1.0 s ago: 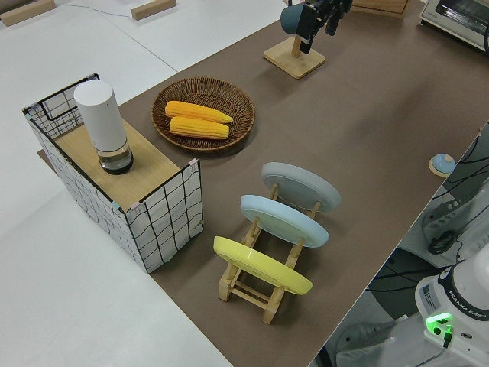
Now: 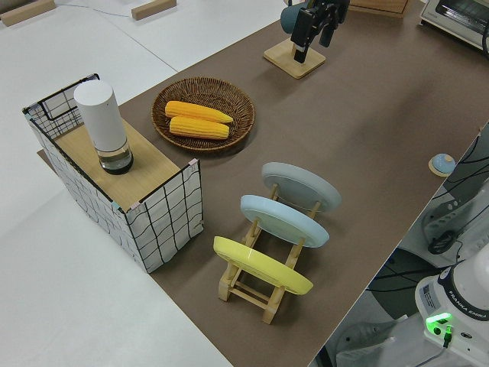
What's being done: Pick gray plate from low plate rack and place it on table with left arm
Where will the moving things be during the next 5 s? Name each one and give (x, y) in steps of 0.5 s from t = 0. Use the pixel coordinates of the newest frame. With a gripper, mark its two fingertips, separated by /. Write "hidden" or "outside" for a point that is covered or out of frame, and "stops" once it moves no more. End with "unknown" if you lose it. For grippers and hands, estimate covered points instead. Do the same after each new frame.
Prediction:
gray plate: (301, 188) (301, 188) (301, 188) (301, 188) (302, 186) (303, 183) (302, 178) (299, 162) (305, 137) (323, 107) (332, 109)
black robot gripper: (299, 61)/(324, 46) (296, 106)/(319, 86) (294, 150)/(315, 126) (293, 176)/(313, 151) (297, 184)/(309, 169) (301, 184)/(304, 179) (300, 177)/(304, 173) (298, 160)/(302, 156) (305, 135)/(308, 131) (322, 107)/(325, 102) (329, 109)/(332, 105)

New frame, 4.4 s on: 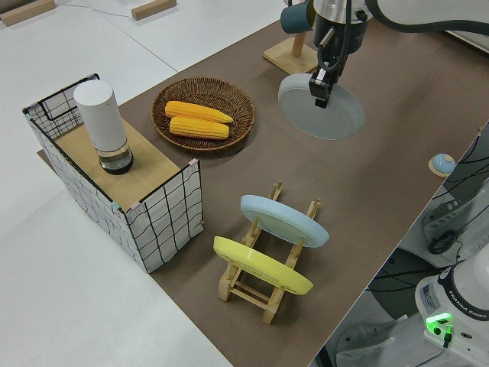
gray plate: (321, 107) (330, 109) (340, 110) (347, 113) (346, 118) (345, 123) (341, 130) (338, 137) stops
black robot gripper: (320, 106)/(324, 102) (327, 109)/(331, 104) (334, 111)/(338, 107) (340, 114)/(343, 110) (339, 120)/(342, 115) (334, 121)/(339, 116) (317, 105)/(330, 94) (300, 88)/(321, 71) (294, 75)/(319, 55) (298, 64)/(323, 44) (300, 59)/(325, 39)

